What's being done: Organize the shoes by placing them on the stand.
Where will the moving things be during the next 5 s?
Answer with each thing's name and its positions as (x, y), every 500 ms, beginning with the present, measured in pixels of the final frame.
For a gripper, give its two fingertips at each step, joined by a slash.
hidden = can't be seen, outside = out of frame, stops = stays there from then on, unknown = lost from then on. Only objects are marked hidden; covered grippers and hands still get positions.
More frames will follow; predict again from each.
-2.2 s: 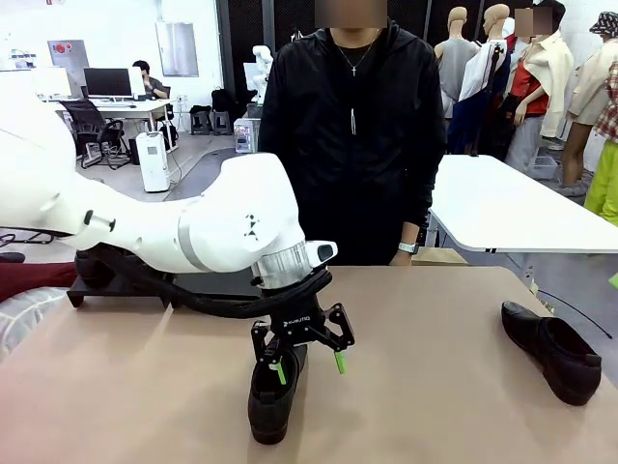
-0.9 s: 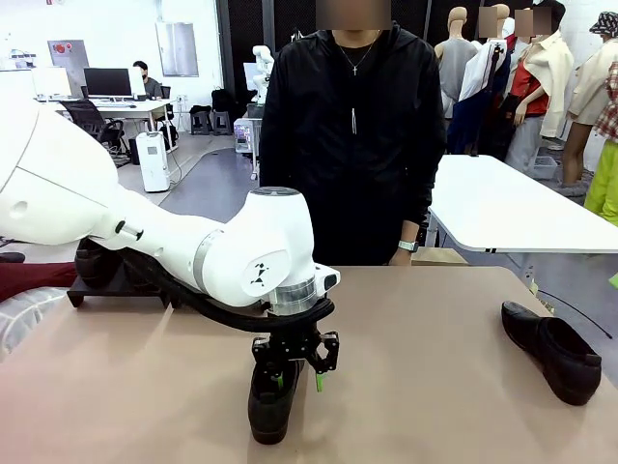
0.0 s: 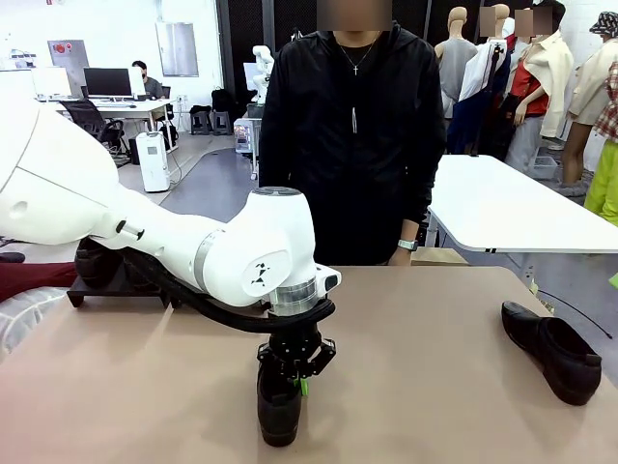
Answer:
black leather shoe: (280, 388) (267, 349) (182, 314) (181, 293) (182, 271) (192, 242) (195, 240) (200, 251) stops
robot's left gripper: (305, 391)/(304, 391) (291, 351)/(289, 351) (203, 315)/(201, 315) (202, 323)/(200, 323) (200, 268)/(198, 269) (209, 242)/(208, 242) (211, 234)/(210, 234) (213, 250)/(208, 250) (223, 247)/(198, 245) (230, 254)/(185, 250) (233, 289)/(195, 297)

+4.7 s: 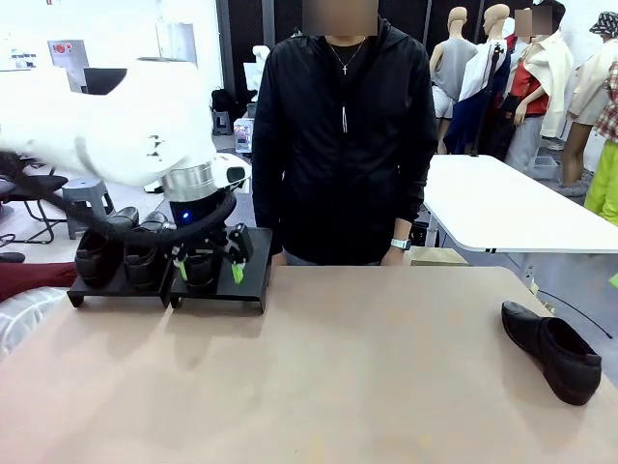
robot's left gripper: (237, 278)/(192, 274) (203, 277)/(172, 299) (124, 280)/(92, 305) (130, 278)/(99, 303) stops
robot's right gripper: outside/(616, 288) outside/(616, 288) outside/(616, 288) outside/(616, 288) outside/(616, 288) (604, 309)/(568, 303) (590, 316)/(538, 323) (582, 334)/(532, 341) (567, 333)/(520, 335) (562, 347)/(515, 346) (557, 347)/(520, 347)

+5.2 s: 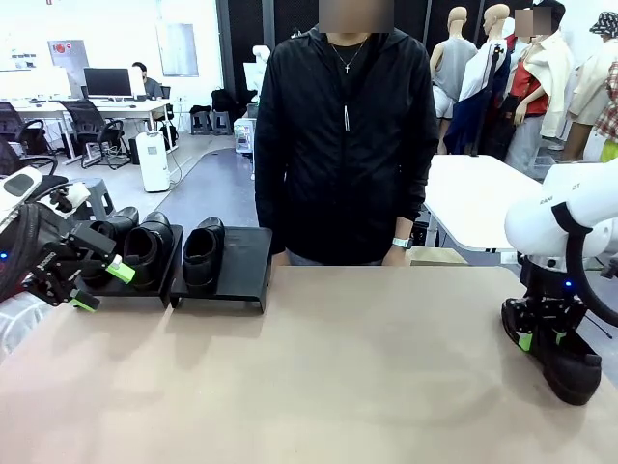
black leather shoe: (553, 352) (553, 352) (557, 340) (563, 332) (511, 337) (421, 350) (331, 364) (293, 372) (290, 376) (286, 381) (286, 381)
robot's right gripper: (553, 348)/(524, 348) (543, 350)/(538, 350) (546, 335)/(544, 335) (551, 315)/(548, 315) (534, 323)/(532, 322) (364, 319)/(362, 319) (285, 349)/(283, 348) (280, 360)/(269, 358) (322, 318)/(289, 310) (491, 320)/(467, 316) (562, 296)/(544, 282)

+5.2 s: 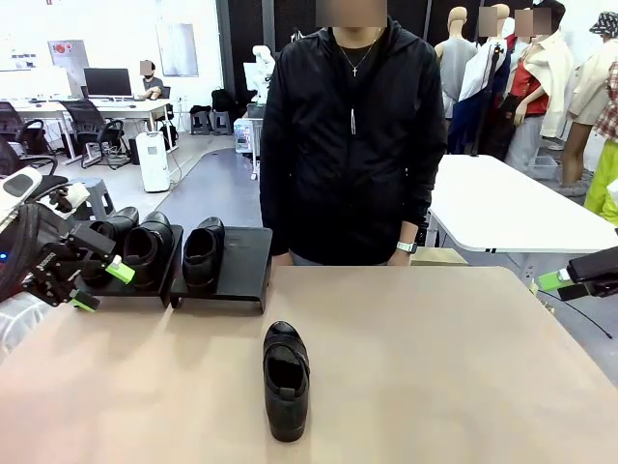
black leather shoe: (286, 381) (286, 381) (286, 381) (286, 381) (286, 381) (286, 381) (286, 381) (286, 381) (284, 381) (274, 360) (260, 323)
robot's left gripper: (129, 278)/(99, 304) (129, 278)/(99, 304) (129, 278)/(99, 304) (204, 322)/(162, 336) (280, 366)/(228, 366) (289, 367)/(238, 369) (285, 385)/(236, 388) (276, 385)/(246, 387) (266, 384)/(262, 385) (259, 359)/(257, 359) (213, 292)/(211, 291)

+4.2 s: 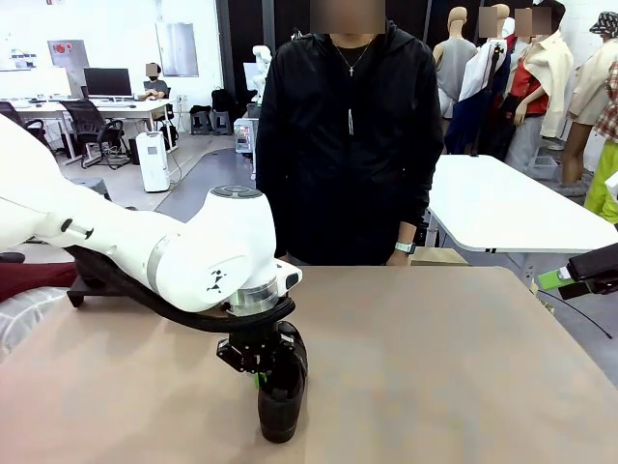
black leather shoe: (283, 382) (268, 345) (254, 308) (239, 271) (240, 248) (240, 237) (239, 245) (238, 253) stops
robot's left gripper: (265, 382)/(263, 382) (241, 331)/(239, 331) (205, 265)/(203, 265) (211, 279)/(209, 279) (212, 249)/(211, 249) (228, 237)/(227, 237) (230, 245)/(229, 245) (233, 243)/(221, 244) (245, 228)/(211, 229) (212, 277)/(174, 273) (79, 260)/(71, 273)

